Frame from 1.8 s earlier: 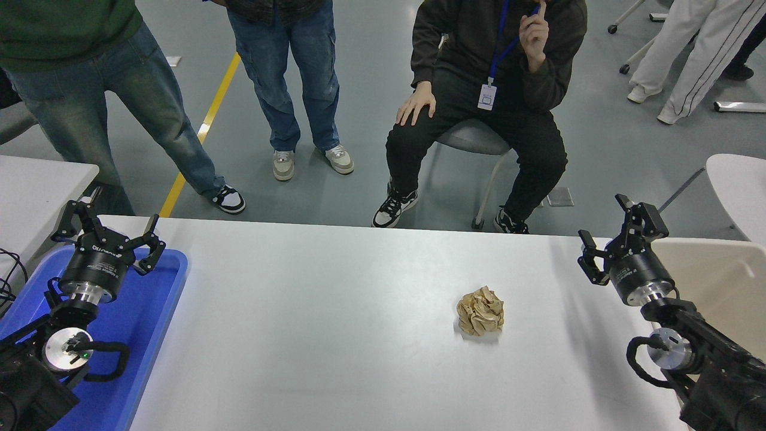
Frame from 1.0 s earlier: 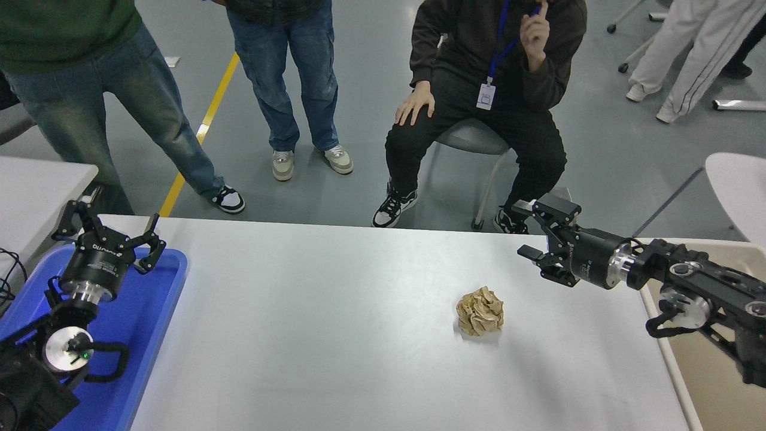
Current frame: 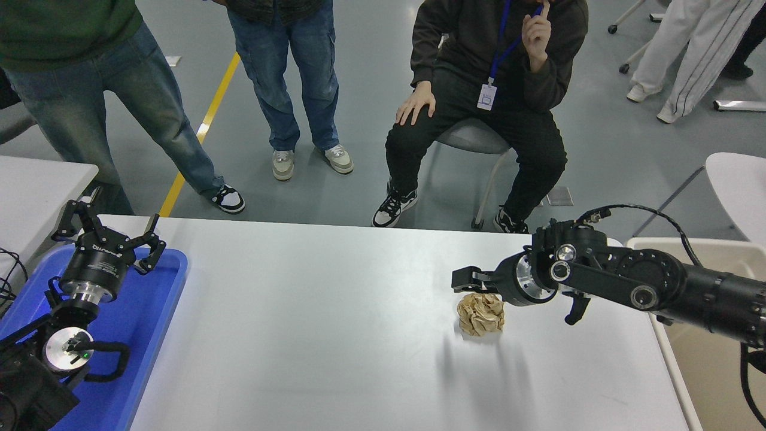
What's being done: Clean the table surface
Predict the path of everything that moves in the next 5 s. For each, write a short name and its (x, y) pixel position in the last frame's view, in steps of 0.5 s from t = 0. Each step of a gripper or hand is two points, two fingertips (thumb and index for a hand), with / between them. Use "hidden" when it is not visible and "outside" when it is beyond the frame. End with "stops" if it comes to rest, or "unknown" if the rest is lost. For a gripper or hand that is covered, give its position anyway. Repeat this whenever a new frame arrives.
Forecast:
crumpled brown paper ball: (480, 312) (480, 312) (480, 312) (481, 313) (484, 313) (478, 305) (489, 274) (525, 245) (559, 231) (611, 221) (692, 223)
seated person's hand, image right: (528, 17)/(547, 2) (528, 17)/(547, 2) (524, 18)/(534, 4) (517, 26)/(517, 22) (499, 45)/(496, 47) (475, 156)/(470, 167) (473, 166)/(468, 177) stops
robot's right gripper: (453, 288)/(497, 295) (459, 298)/(504, 298) (455, 306)/(499, 307) (454, 311)/(496, 313) (479, 315)/(479, 315) (466, 302)/(466, 302) (478, 269)/(478, 269) (509, 240)/(509, 240) (539, 227)/(539, 227) (598, 210)/(598, 210) (687, 219)/(687, 219)

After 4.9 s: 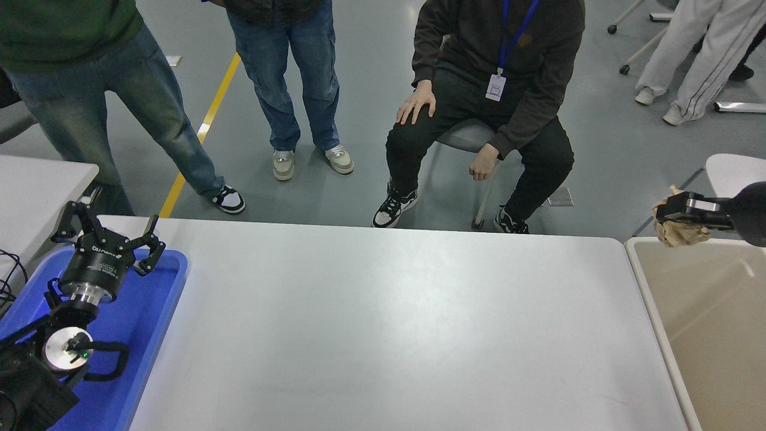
crumpled brown paper ball: (681, 220) (727, 233) (762, 250) (765, 290) (765, 309) (764, 327) (756, 328) (750, 321) hidden hidden hidden
seated person's hand, image left: (431, 116)/(413, 125) (431, 116)/(413, 125) (431, 116)/(413, 124) (430, 115)/(412, 123) (431, 116)/(413, 125) (431, 116)/(413, 125) (431, 116)/(413, 125) (431, 116)/(413, 125) (435, 106)/(420, 114) (458, 51)/(457, 56) (472, 19)/(481, 21)
seated person's hand, image right: (475, 166)/(470, 177) (475, 166)/(470, 177) (475, 166)/(470, 177) (475, 165)/(470, 176) (475, 166)/(470, 177) (475, 166)/(470, 177) (475, 166)/(470, 177) (474, 166)/(469, 177) (478, 148)/(473, 159) (514, 67)/(507, 73) (535, 14)/(527, 18)
robot's right gripper: (668, 215)/(668, 215) (733, 226)/(733, 226) (763, 242)/(763, 242) outside outside outside (762, 312)/(765, 323) (760, 295)/outside (755, 287)/outside (739, 263)/(748, 307) (739, 217)/(720, 260)

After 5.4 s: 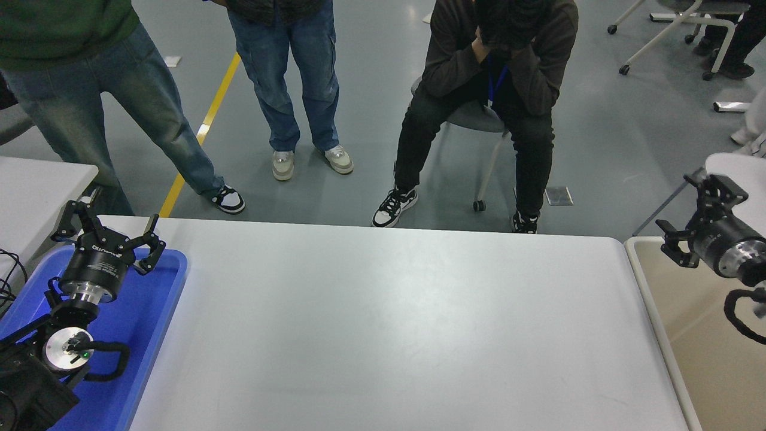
seated person's hand, image left: (476, 31)/(483, 34) (479, 27)/(488, 30) (445, 96)/(433, 110) (443, 108)/(429, 122) (449, 90)/(442, 104) (455, 75)/(454, 90) (457, 86)/(456, 100) (460, 99)/(460, 113) (456, 120)/(457, 135) (454, 129)/(456, 145) (455, 129)/(457, 144)
seated person's hand, image right: outside (519, 36)/(512, 40) (507, 128)/(507, 140) (489, 136)/(488, 148) (484, 130)/(482, 142) (485, 130)/(483, 142) (494, 139)/(491, 151) (499, 151)/(496, 163) (496, 175)/(493, 187) (490, 177)/(496, 196) (490, 177)/(496, 196)
robot's right gripper: (681, 162)/(651, 203) (682, 95)/(634, 133) (609, 102)/(564, 136) (587, 145)/(552, 176) (614, 178)/(576, 206) (634, 188)/(596, 217) (638, 190)/(600, 218) (638, 190)/(601, 218) (636, 191)/(599, 220) stops

